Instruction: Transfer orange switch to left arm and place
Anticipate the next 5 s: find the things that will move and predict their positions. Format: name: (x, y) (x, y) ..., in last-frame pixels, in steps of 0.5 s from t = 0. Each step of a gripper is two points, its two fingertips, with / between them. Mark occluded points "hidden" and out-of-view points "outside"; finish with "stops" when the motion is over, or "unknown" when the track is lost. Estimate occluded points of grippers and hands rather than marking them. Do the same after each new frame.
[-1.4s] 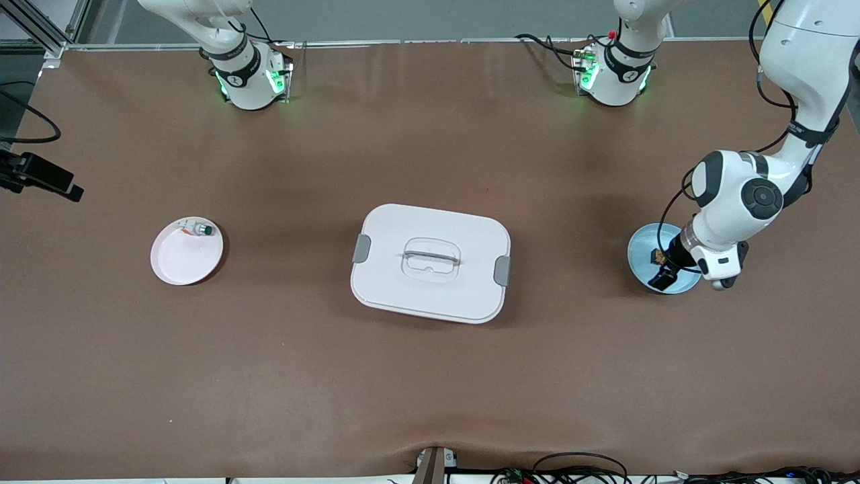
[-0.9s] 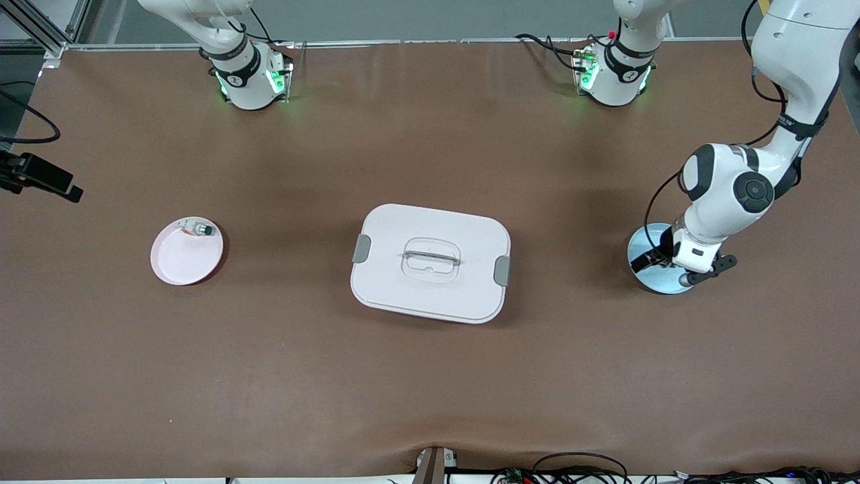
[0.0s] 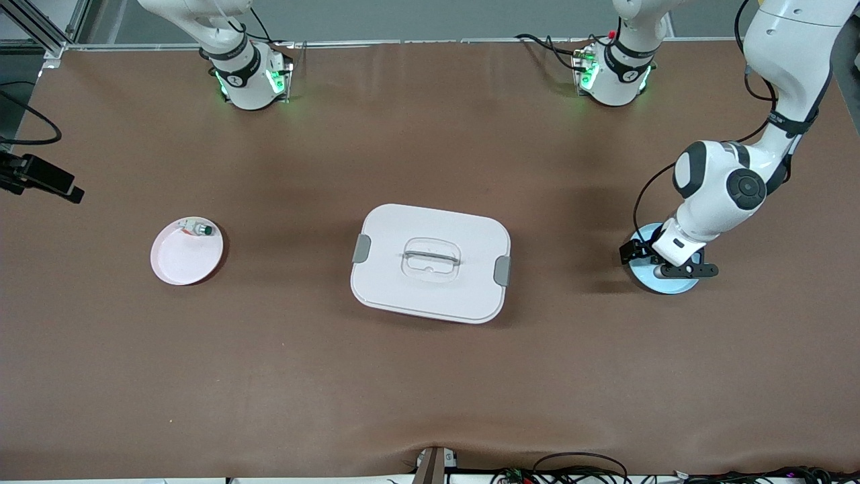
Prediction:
robot's left gripper: (624, 261)/(658, 261) (637, 267)/(672, 266) (663, 260)/(701, 257) (677, 242)/(721, 239) (689, 230)/(737, 228) (704, 209)/(755, 205) (719, 188)/(772, 184) (729, 188)/(786, 185) (729, 203)/(786, 200) (722, 189)/(778, 187) (720, 188)/(776, 186)

